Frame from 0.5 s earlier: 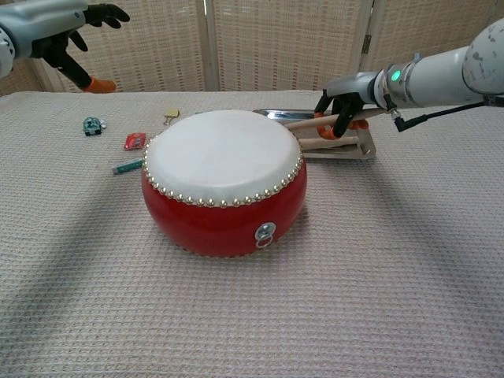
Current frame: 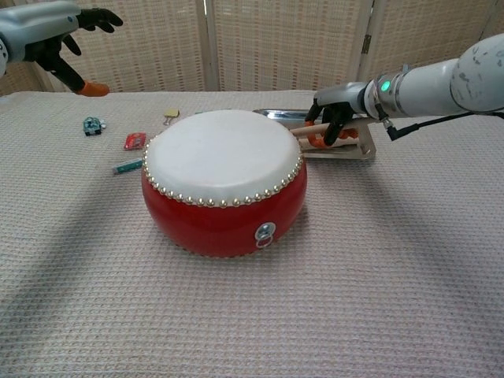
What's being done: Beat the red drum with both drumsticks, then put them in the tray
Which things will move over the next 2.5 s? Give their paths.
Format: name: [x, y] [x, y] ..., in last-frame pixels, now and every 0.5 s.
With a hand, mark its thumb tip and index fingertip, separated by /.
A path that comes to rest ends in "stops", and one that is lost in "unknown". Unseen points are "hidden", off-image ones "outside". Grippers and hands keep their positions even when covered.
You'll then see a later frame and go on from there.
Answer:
wooden drumstick: [319, 128] [319, 133] [318, 145] [320, 150] stops
left robot hand: [109, 91]/[123, 24] [106, 93]/[121, 27] [105, 95]/[119, 30] [100, 93]/[114, 27] [75, 92]/[87, 22] [22, 105]/[28, 29]
right robot hand: [313, 143]/[309, 127] [320, 146]/[314, 132] [321, 145]/[311, 130] [322, 137]/[306, 112] [365, 101]/[347, 69] [502, 54]/[485, 15]

